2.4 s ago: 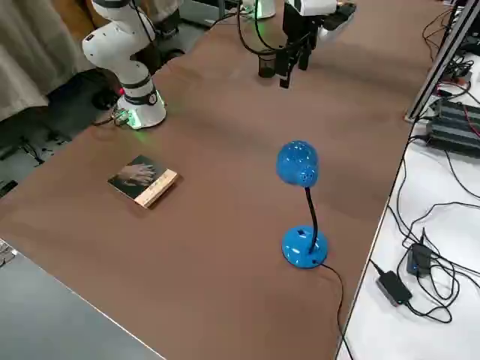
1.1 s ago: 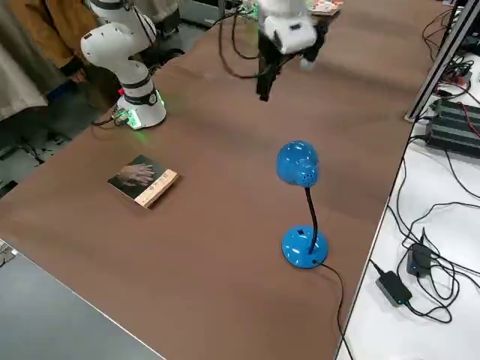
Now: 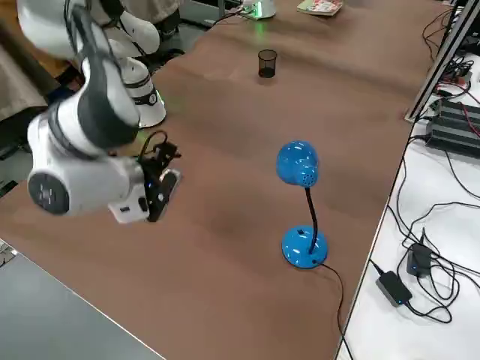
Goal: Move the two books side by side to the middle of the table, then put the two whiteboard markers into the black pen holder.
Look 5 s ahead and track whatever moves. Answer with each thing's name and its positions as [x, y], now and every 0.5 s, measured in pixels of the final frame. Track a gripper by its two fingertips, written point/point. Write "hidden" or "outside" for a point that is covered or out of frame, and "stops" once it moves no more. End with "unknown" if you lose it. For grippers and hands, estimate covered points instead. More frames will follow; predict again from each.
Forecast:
dark book with hands on the cover: hidden [143, 181] [143, 181] [143, 181] [143, 181] [143, 181] [142, 166] [141, 147] [140, 129] hidden hidden
colorful book: [320, 5] [320, 5] [321, 5] [321, 5] [326, 3] [332, 1] [337, 9] [340, 21] [344, 32] [336, 49] [326, 68]
robot's left gripper: outside outside/[340, 4] outside/[338, 7] [337, 3]/[337, 5] outside outside outside outside [377, 19]/[375, 22] [361, 48]/[360, 50] [346, 67]/[346, 69]
robot's right gripper: [166, 182]/[180, 153] [163, 211]/[167, 187] [158, 211]/[158, 188] [157, 209]/[155, 187] [159, 209]/[156, 188] [150, 203]/[149, 192] [151, 199]/[150, 195] [150, 177]/[149, 174] [154, 147]/[153, 143] [162, 73]/[162, 67] [235, 25]/[237, 19]

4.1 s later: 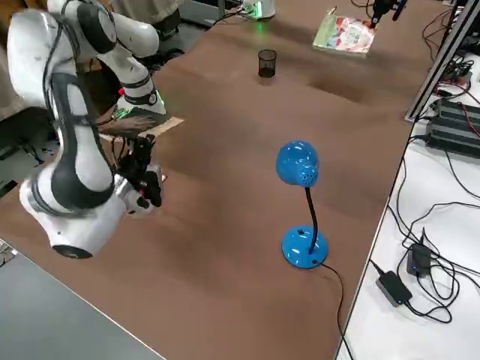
dark book with hands on the cover: [140, 125] hidden hidden hidden hidden hidden hidden [311, 103] stops
colorful book: [344, 34] [334, 53] [324, 71] [320, 79] stops
robot's left gripper: [374, 26]/[372, 28] [356, 54]/[355, 56] [346, 68]/[346, 70] [359, 53]/[359, 61] [371, 14]/[376, 21] outside outside outside/[345, 2] [328, 4]/[341, 6] [331, 8]/[339, 9] [336, 8]/[338, 9]
robot's right gripper: [154, 139]/[153, 135] [171, 54]/[172, 48] [252, 26]/[254, 20] [312, 46]/[314, 41] [320, 72]/[322, 68] [320, 97]/[321, 94] [323, 102]/[325, 99] [323, 108]/[330, 96] [326, 124]/[334, 102] [296, 96]/[302, 72] [251, 89]/[252, 64]

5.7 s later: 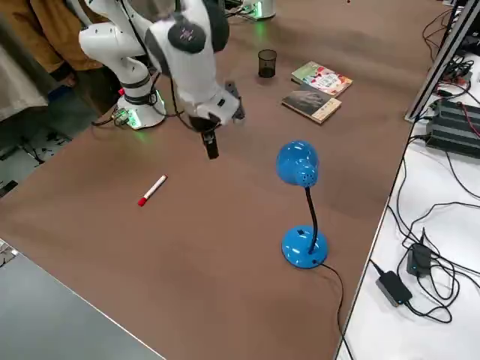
white marker with red cap: [152, 191] [152, 191] [152, 191] [152, 191] [152, 191] [153, 190] [156, 189] [159, 188] [188, 151] [222, 105] [259, 54]
white marker with red cap: [349, 0] [331, 1] [313, 3] [294, 20] [282, 28] [277, 35] [273, 47] [269, 58] stops
robot's left gripper: outside outside outside [296, 7]/[299, 8] [288, 14]/[291, 15] [278, 21]/[281, 21] [275, 30]/[279, 31] [272, 31]/[281, 32] [294, 11]/[311, 6] outside outside
robot's right gripper: [214, 156]/[208, 132] [184, 182]/[176, 161] [177, 202]/[164, 183] [173, 205]/[156, 191] [155, 207]/[137, 193] [145, 205]/[129, 194] [147, 201]/[143, 199] [152, 200]/[148, 198] [174, 177]/[169, 175] [211, 126]/[205, 124] [266, 48]/[260, 45]

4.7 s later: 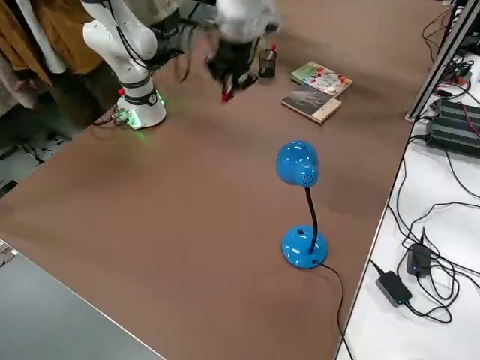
white marker with red cap: [236, 87] [274, 32] [287, 15] [290, 13] [292, 13] [294, 13] [296, 20] [293, 24] [286, 26] [276, 32] [267, 40]
robot's right gripper: [233, 96]/[227, 94] [274, 33]/[269, 31] [284, 17]/[280, 17] [287, 18]/[282, 17] [288, 19]/[284, 19] [289, 15]/[284, 15] [291, 25]/[287, 24] [294, 23]/[290, 22] [288, 19]/[284, 19] [270, 26]/[266, 27] [263, 37]/[259, 38]

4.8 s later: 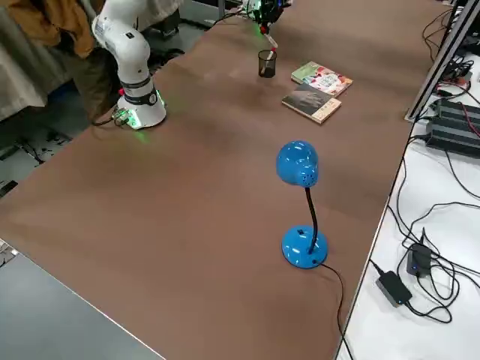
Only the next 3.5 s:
white marker with red cap: [269, 38] [266, 43] [263, 49] [262, 55] [269, 64] stops
robot's right gripper: [266, 33]/[263, 33] [259, 40]/[256, 40] [257, 41]/[254, 41] [260, 40]/[251, 42] [274, 28]/[260, 32] [298, 20]/[285, 20] [305, 40]/[303, 29] [313, 69]/[319, 54]

